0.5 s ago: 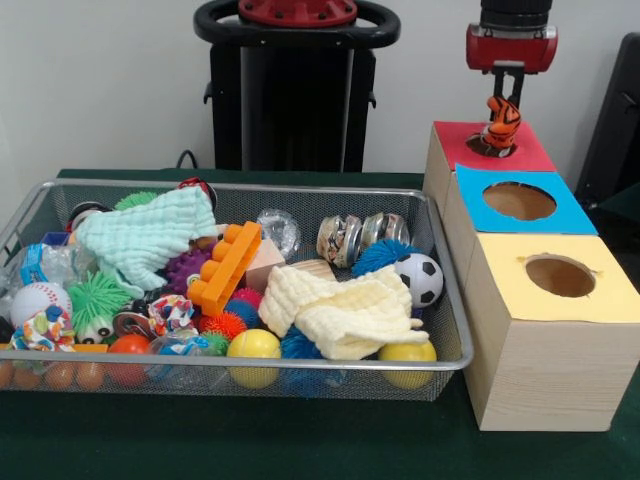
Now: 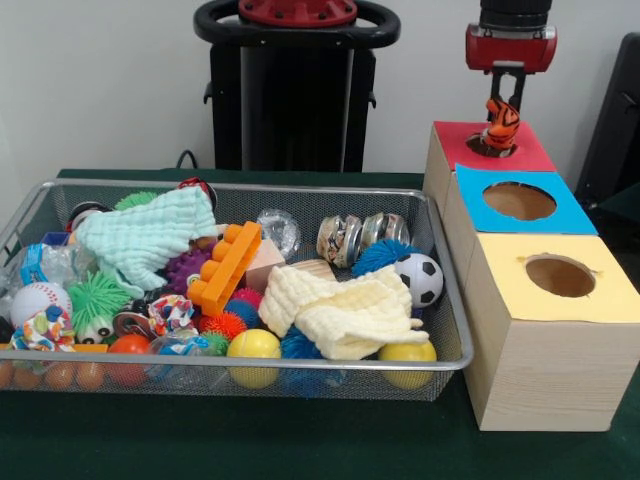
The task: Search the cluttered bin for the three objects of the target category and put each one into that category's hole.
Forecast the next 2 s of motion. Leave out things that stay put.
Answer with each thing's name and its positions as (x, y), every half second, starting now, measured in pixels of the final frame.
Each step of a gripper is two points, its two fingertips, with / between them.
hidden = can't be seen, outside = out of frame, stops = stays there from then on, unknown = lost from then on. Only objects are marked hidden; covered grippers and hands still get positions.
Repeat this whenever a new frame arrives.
orange striped plush tiger toy: (501, 127) (494, 137) (490, 140) (488, 144) (490, 160)
gripper: (499, 118)/(498, 118) (516, 119)/(483, 118) (511, 124)/(480, 123) (492, 124)/(492, 124) (495, 127)/(495, 127)

